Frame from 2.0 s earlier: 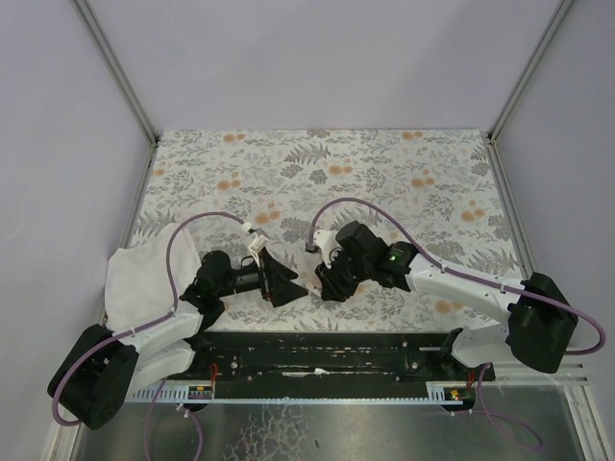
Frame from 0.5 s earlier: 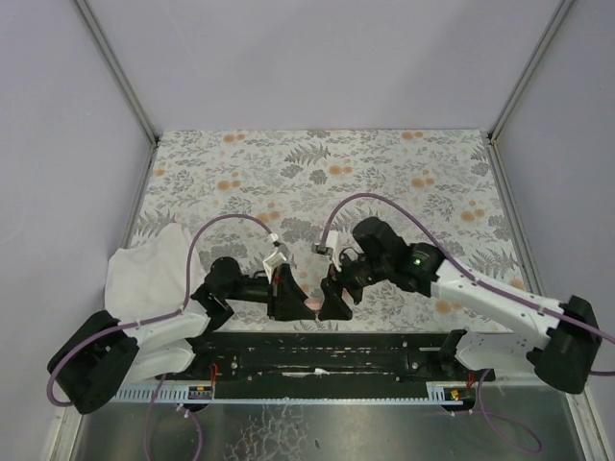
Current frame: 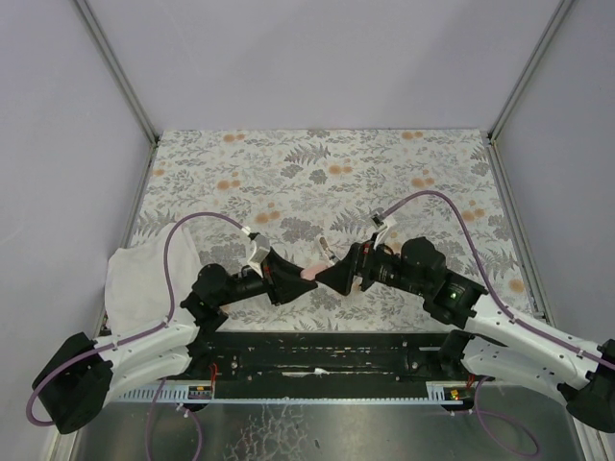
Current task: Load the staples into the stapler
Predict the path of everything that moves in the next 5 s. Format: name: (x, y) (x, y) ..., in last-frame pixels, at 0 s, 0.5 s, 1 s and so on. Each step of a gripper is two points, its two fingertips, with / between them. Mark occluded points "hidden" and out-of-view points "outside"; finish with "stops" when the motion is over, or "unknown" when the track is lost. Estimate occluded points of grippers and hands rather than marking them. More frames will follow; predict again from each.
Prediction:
small pink stapler: (311, 273) (312, 275) (314, 277) (317, 280) (317, 281) (317, 282) (319, 286) (297, 262) (280, 248) hidden hidden
robot's left gripper: (317, 275)/(319, 282) (317, 274)/(320, 281) (319, 276)/(321, 283) (323, 279)/(325, 286) (321, 279)/(324, 286) (323, 283)/(327, 290) (324, 284)/(328, 292) (314, 273)/(319, 278) (276, 252)/(283, 252) (271, 253)/(287, 254) (269, 251)/(288, 252)
robot's right gripper: (316, 275)/(334, 265) (306, 267)/(319, 273) (309, 267)/(315, 271) (312, 270)/(321, 273) (314, 270)/(320, 273) (311, 274)/(322, 278) (318, 277)/(324, 280) (331, 259)/(357, 259) (335, 264)/(362, 253) (333, 266)/(352, 254) (330, 262)/(337, 256)

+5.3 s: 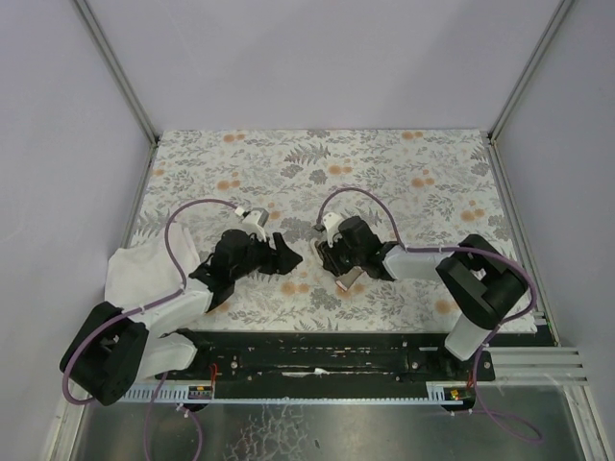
small white stapler: (320, 253) (318, 264) (317, 271) (318, 273) (315, 280) (318, 287) (322, 295) (324, 290) (324, 275) (323, 264) (323, 261)
robot's left gripper: (285, 254)/(302, 256) (296, 254)/(307, 254) (308, 257)/(309, 257) (326, 272)/(327, 273) (306, 256)/(320, 267) (315, 282)/(321, 295) (323, 296)/(325, 305) (328, 300)/(329, 305) (320, 270)/(323, 276) (320, 263)/(323, 269) (320, 260)/(323, 266)
robot's right gripper: (325, 266)/(331, 260) (326, 277)/(331, 271) (322, 285)/(326, 278) (321, 285)/(325, 278) (318, 288)/(321, 280) (321, 299)/(322, 291) (324, 306)/(324, 299) (323, 304)/(330, 278) (323, 248)/(342, 248) (317, 248)/(332, 260) (316, 251)/(321, 257)

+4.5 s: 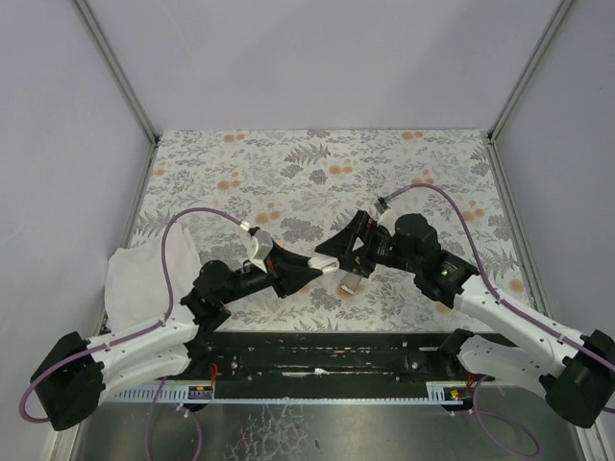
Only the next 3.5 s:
small white stapler: (323, 263) (323, 261) (323, 260) (319, 258) (306, 255) (301, 255) stops
robot's left gripper: (320, 263)/(323, 269) (320, 260)/(323, 266) (320, 259)/(323, 265) (322, 259)/(326, 265) (302, 258)/(308, 260) (292, 257)/(306, 259) (283, 228)/(305, 228) (175, 218)/(196, 200)
robot's right gripper: (317, 248)/(331, 261) (316, 251)/(321, 257) (312, 249)/(323, 260) (320, 252)/(325, 256) (333, 236)/(360, 238) (349, 237)/(378, 237) (368, 225)/(396, 226) (436, 224)/(466, 235)

